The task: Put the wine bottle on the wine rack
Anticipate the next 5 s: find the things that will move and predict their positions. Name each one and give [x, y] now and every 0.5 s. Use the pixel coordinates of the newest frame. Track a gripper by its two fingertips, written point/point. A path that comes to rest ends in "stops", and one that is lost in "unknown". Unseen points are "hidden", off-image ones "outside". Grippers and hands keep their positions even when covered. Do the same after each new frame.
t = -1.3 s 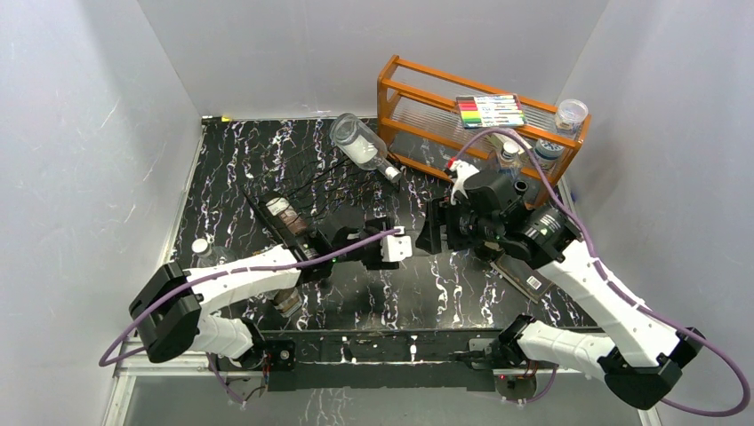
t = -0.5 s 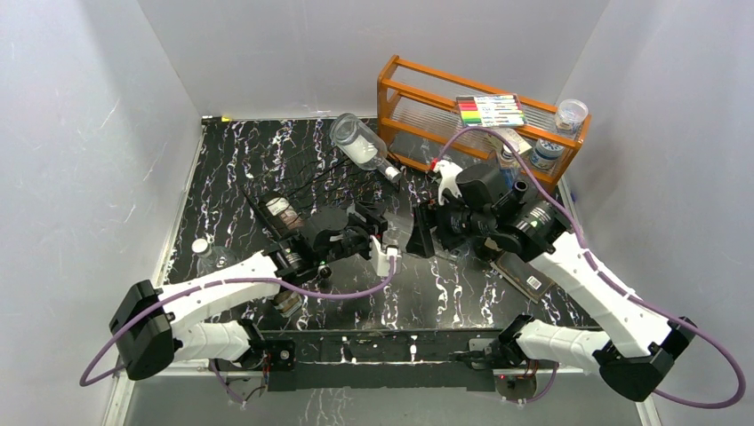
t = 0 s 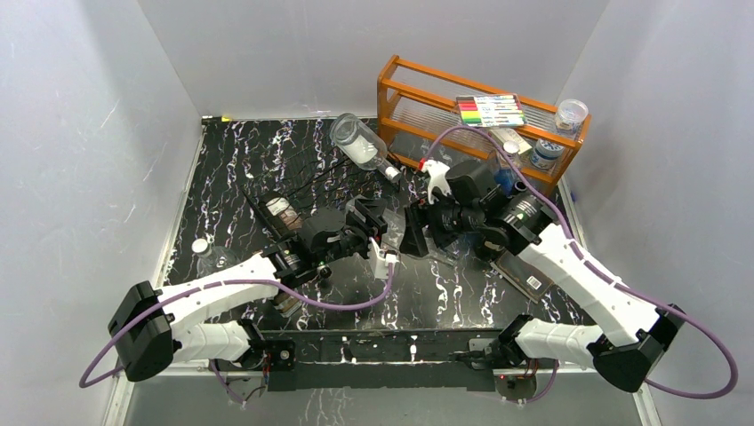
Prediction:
clear glass bottle: [412, 232] [413, 227] [414, 223] [415, 218] [411, 224] [392, 236] [369, 241] [348, 238] [330, 227] [321, 221] [316, 216]
robot's left gripper: [386, 203]/[383, 221] [386, 200]/[383, 218] [385, 201]/[383, 221] [369, 180]/[378, 216] [327, 128]/[368, 151] [341, 150]/[381, 165] [347, 157]/[384, 173] [354, 162]/[389, 179] [352, 166]/[387, 183] [347, 171]/[382, 189] [341, 174]/[376, 193]
robot's right gripper: [400, 248]/[424, 234] [394, 248]/[410, 238] [396, 248]/[413, 238] [413, 235]/[433, 226] [409, 242]/[429, 234] [385, 260]/[404, 253] [363, 268]/[381, 261] [340, 253]/[358, 245] [323, 238]/[341, 229] [315, 233]/[332, 224] [313, 231]/[333, 223]

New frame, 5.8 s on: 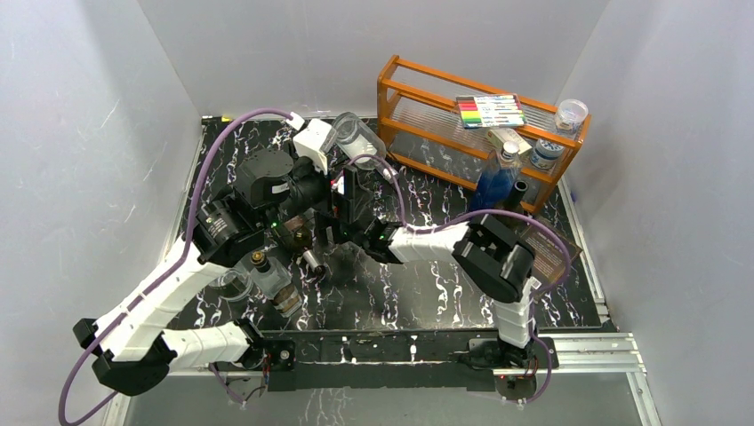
robot's left gripper: [337, 174]/[372, 193] [330, 174]/[367, 193] [327, 173]/[364, 193] [330, 174]/[366, 193] [328, 173]/[365, 192] [301, 136]/[344, 157] [300, 149]/[342, 169] [337, 175]/[372, 194] [346, 179]/[381, 198] [344, 180]/[378, 200] [354, 184]/[387, 203]
robot's right gripper: [316, 231]/[341, 221] [329, 239]/[345, 233] [330, 233]/[337, 230] [330, 229]/[338, 227] [332, 236]/[347, 230] [347, 207]/[368, 203] [431, 160]/[460, 163] [502, 159]/[535, 171] [513, 181]/[544, 192] [515, 186]/[528, 190] [511, 194]/[524, 197]

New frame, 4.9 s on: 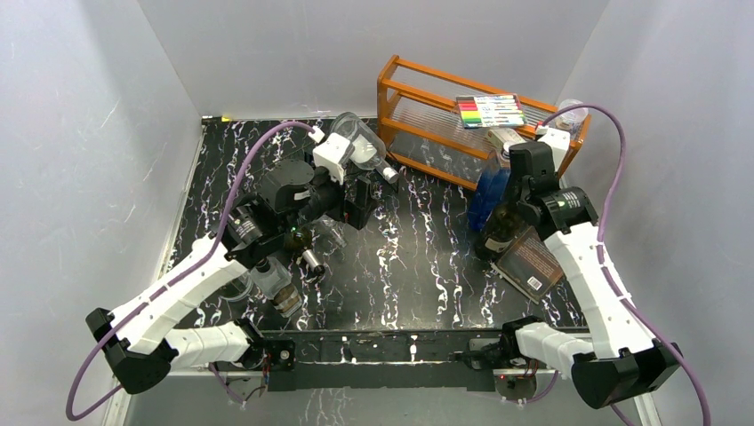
dark green wine bottle with cream label: [500, 226] [485, 230] [451, 238] [433, 243] [424, 249] [417, 252] [417, 251] [414, 247] [410, 243] [408, 236] [406, 232]
robot's left gripper: [345, 181]/[379, 200] [370, 188]/[400, 209] [395, 215]/[419, 239] [405, 226]/[422, 255] [411, 241]/[424, 271] [415, 247]/[426, 271] [411, 249]/[417, 276] [405, 227]/[406, 258] [402, 220]/[397, 250] [399, 208]/[391, 236] [396, 209]/[388, 236]
robot's right gripper: [515, 190]/[528, 194] [501, 191]/[514, 194] [470, 196]/[481, 198] [452, 203]/[462, 204] [447, 207]/[456, 208] [442, 207]/[450, 208] [437, 210]/[457, 210] [437, 210]/[460, 208] [432, 219]/[453, 215] [431, 236]/[449, 232] [431, 249]/[446, 246]

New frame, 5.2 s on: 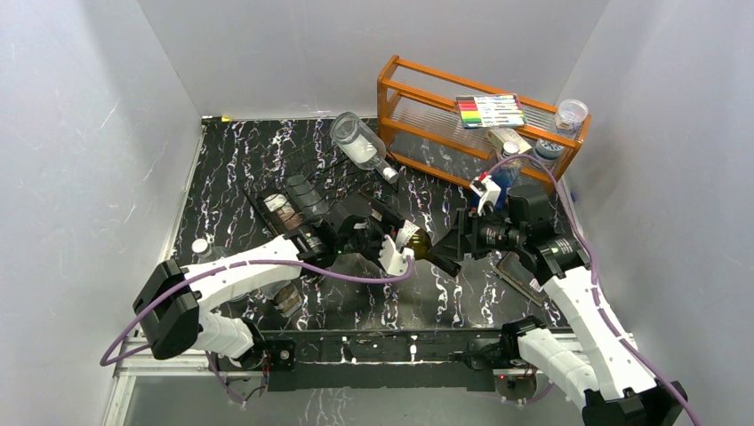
dark green wine bottle with cream label: [406, 232] [408, 228] [406, 231] [403, 233] [404, 229] [407, 226] [388, 228] [370, 217] [355, 206] [345, 197] [341, 194]
robot's left gripper: [396, 209]/[388, 236] [401, 203]/[392, 230] [400, 206]/[390, 233] [394, 209]/[385, 236] [394, 194]/[392, 231] [357, 173]/[379, 211] [334, 160]/[367, 197] [326, 164]/[359, 201] [325, 168]/[358, 204] [325, 171]/[357, 206] [323, 175]/[355, 211]
robot's right gripper: [430, 250]/[445, 246] [421, 259]/[434, 255] [414, 263]/[426, 258] [413, 266]/[420, 263] [423, 258]/[432, 255] [424, 265]/[433, 261] [408, 268]/[417, 264] [392, 256]/[402, 253] [375, 246]/[384, 242] [360, 228]/[369, 223] [353, 222]/[365, 216]

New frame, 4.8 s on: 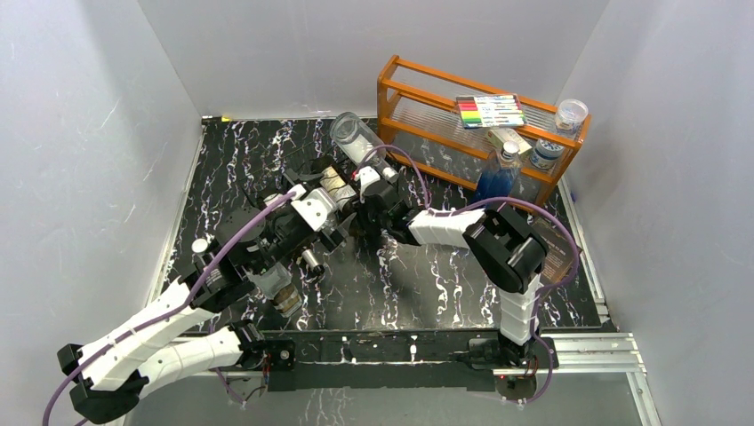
blue square glass bottle: [492, 191] [492, 191] [492, 191] [492, 191] [492, 191] [492, 191] [492, 191] [488, 194] [464, 221] [440, 234] [428, 236]
robot's left gripper: [324, 175]/[356, 211] [313, 178]/[346, 212] [312, 177]/[345, 210] [312, 179]/[346, 211] [320, 184]/[354, 211] [333, 189]/[366, 216] [347, 195]/[376, 223] [362, 207]/[389, 235] [376, 218]/[401, 244] [397, 232]/[418, 257] [401, 231]/[420, 259]
robot's right gripper: [353, 222]/[365, 216] [344, 220]/[369, 208] [351, 197]/[380, 185] [380, 198]/[412, 188] [467, 132]/[508, 140] [496, 156]/[534, 164] [488, 164]/[518, 168] [482, 176]/[507, 178] [464, 201]/[486, 202] [451, 207]/[469, 210] [446, 202]/[462, 205]

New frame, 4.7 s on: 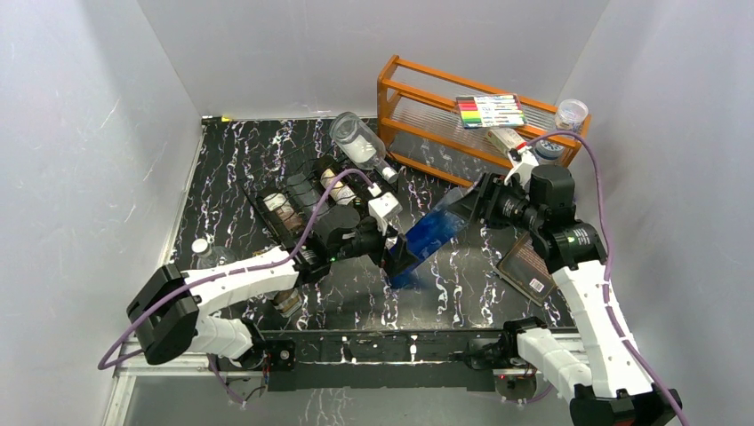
blue square glass bottle: [430, 235] [426, 236] [423, 236] [421, 232] [420, 241] [416, 236] [413, 234] [413, 235] [413, 237] [419, 231] [428, 233]
robot's left gripper: [398, 234]/[419, 259] [401, 231]/[420, 259] [399, 228]/[417, 257] [408, 234]/[423, 264] [406, 226]/[412, 248] [406, 213]/[403, 234] [406, 205]/[400, 223] [409, 207]/[401, 224] [405, 211]/[396, 229] [405, 209]/[397, 227] [390, 184]/[388, 219]
robot's right gripper: [450, 205]/[468, 208] [446, 201]/[462, 205] [443, 205]/[458, 208] [441, 208]/[455, 211] [440, 213]/[457, 214] [447, 211]/[470, 205] [440, 232]/[459, 228] [424, 253]/[445, 247] [411, 260]/[434, 252] [410, 259]/[428, 253] [419, 251]/[439, 244]

